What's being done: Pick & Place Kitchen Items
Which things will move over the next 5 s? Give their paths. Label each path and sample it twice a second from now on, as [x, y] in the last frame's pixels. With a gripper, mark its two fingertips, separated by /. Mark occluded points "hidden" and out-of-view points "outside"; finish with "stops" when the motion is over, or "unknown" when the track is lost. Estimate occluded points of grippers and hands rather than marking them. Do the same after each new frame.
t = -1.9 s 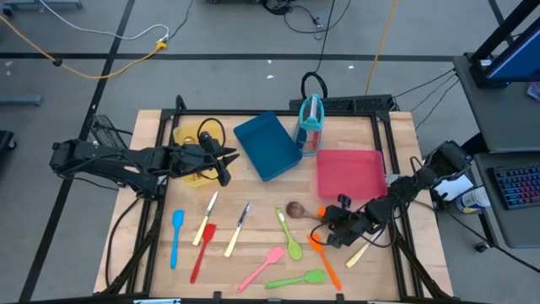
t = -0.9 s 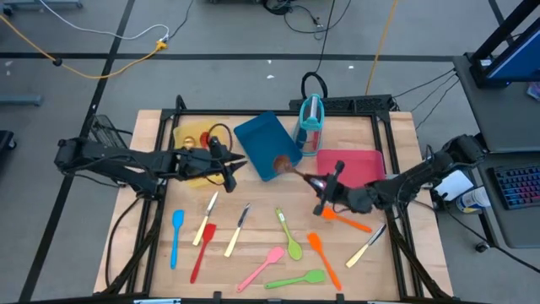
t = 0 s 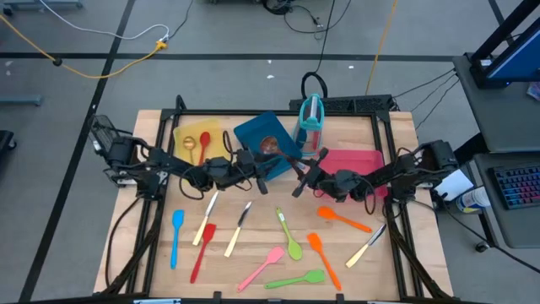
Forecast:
brown wooden spoon: [283, 154] [276, 158] [275, 155] [270, 150] [266, 146] [240, 143] [215, 140] [210, 144] [209, 149] stops
robot's left gripper: [279, 154]/[281, 159] [278, 151]/[280, 156] [277, 149]/[279, 153] [278, 151]/[278, 152] [271, 145]/[271, 146] [234, 136]/[235, 137] [214, 138]/[214, 138] [215, 144]/[216, 145] [210, 152]/[211, 152] [208, 152]/[212, 153] [208, 144]/[213, 144]
robot's right gripper: [287, 157]/[289, 155] [278, 160]/[279, 157] [278, 157]/[280, 155] [276, 161]/[278, 157] [281, 165]/[287, 156] [285, 173]/[290, 164] stops

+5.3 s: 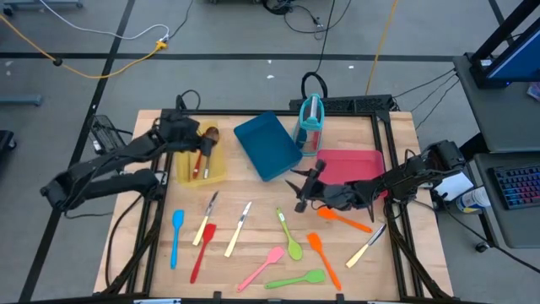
lime green spoon: [289, 235] [289, 235] [289, 235] [289, 235] [289, 234] [288, 233] [287, 231] [286, 230] [285, 230] [285, 227] [285, 218]
robot's left gripper: [213, 141]/[217, 142] [230, 142]/[231, 146] [234, 148]/[235, 153] [238, 159]/[239, 165] [239, 158]/[241, 163] [239, 158]/[241, 163] [239, 164]/[240, 170] [246, 178]/[246, 185] [253, 187]/[252, 194] [257, 188]/[256, 194] [259, 200]/[257, 207]
robot's right gripper: [286, 180]/[290, 171] [283, 199]/[284, 191] [284, 211]/[287, 202] [289, 227]/[292, 218] [284, 232]/[288, 224] [281, 232]/[284, 225] [285, 222]/[286, 221] [283, 228]/[283, 227] [284, 233]/[285, 227] [290, 219]/[290, 218] [284, 217]/[284, 216]

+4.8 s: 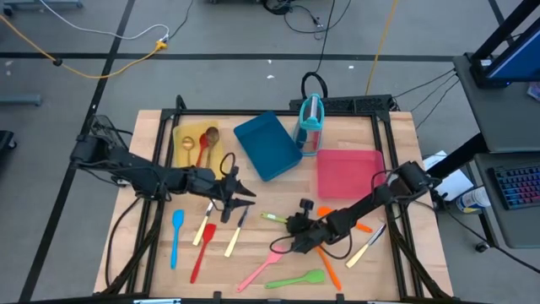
lime green spoon: [286, 221] [283, 216] [278, 214] [273, 212] [272, 210] [267, 202] [262, 192] [257, 182] [238, 172] [216, 162] [198, 155]
robot's left gripper: [256, 196]/[255, 203] [269, 201]/[267, 212] [275, 207]/[273, 217] [273, 204]/[272, 212] [272, 207]/[272, 209] [271, 207]/[271, 209] [270, 206]/[270, 208] [254, 187]/[255, 189] [212, 149]/[214, 151] [197, 154]/[200, 154] [195, 155]/[199, 156]
robot's right gripper: [287, 219]/[287, 217] [282, 216]/[282, 214] [277, 214]/[278, 212] [273, 211]/[274, 209] [272, 208]/[273, 206] [272, 208]/[272, 206] [272, 212]/[272, 205] [281, 204]/[282, 195] [285, 202]/[286, 194] stops

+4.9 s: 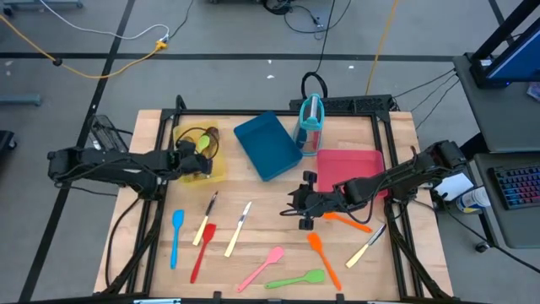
cream-handled knife: [238, 230] [238, 230] [238, 230] [238, 230] [238, 230] [238, 230] [238, 229] [237, 229] [237, 226] [245, 213] [258, 184]
robot's left gripper: [195, 156]/[199, 157] [195, 155]/[200, 156] [209, 149]/[213, 152] [226, 167]/[229, 170] [240, 201]/[242, 206] [239, 220]/[241, 225] [235, 227]/[238, 235] [234, 227]/[238, 237] [233, 225]/[234, 227] [244, 214]/[244, 216] [256, 185]/[257, 187]

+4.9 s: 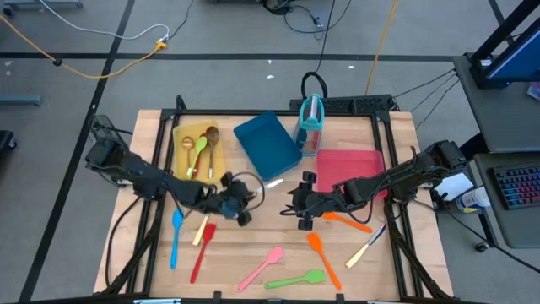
cream-handled knife: [257, 191] [262, 156] [261, 149] stops
robot's left gripper: [255, 194]/[256, 195] [258, 156]/[258, 158] [257, 146]/[256, 148] [261, 149]/[260, 151] [262, 148]/[261, 150] [263, 145]/[261, 150] [268, 137]/[266, 144] [255, 141]/[256, 150] [241, 170]/[243, 178] [233, 190]/[236, 198] [215, 206]/[219, 212]

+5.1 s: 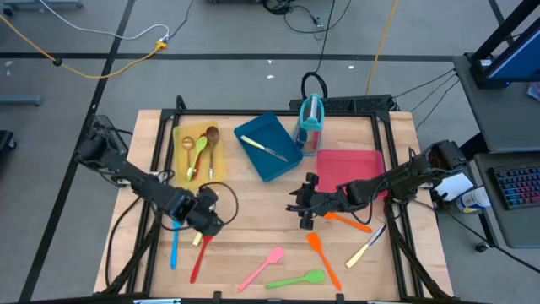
cream-handled knife: [206, 219] [206, 218] [205, 217] [205, 216] [206, 212] [206, 212] [206, 211] [206, 211] [211, 209] [235, 203] [249, 184]
robot's left gripper: [210, 210]/[215, 216] [196, 215]/[202, 219] [201, 218]/[207, 221] [202, 218]/[207, 221] [204, 213]/[205, 214] [203, 212]/[206, 214] [203, 212]/[206, 214] [202, 210]/[206, 215] [205, 212]/[206, 214] [230, 204]/[230, 207] [242, 181]/[242, 184]
robot's right gripper: [287, 203]/[289, 193] [287, 203]/[289, 193] [287, 203]/[289, 193] [287, 203]/[288, 193] [287, 203]/[288, 193] [287, 203]/[288, 193] [287, 203]/[288, 193] [287, 203]/[288, 193] [287, 203]/[288, 193] [287, 203]/[288, 193] [293, 215]/[294, 204]

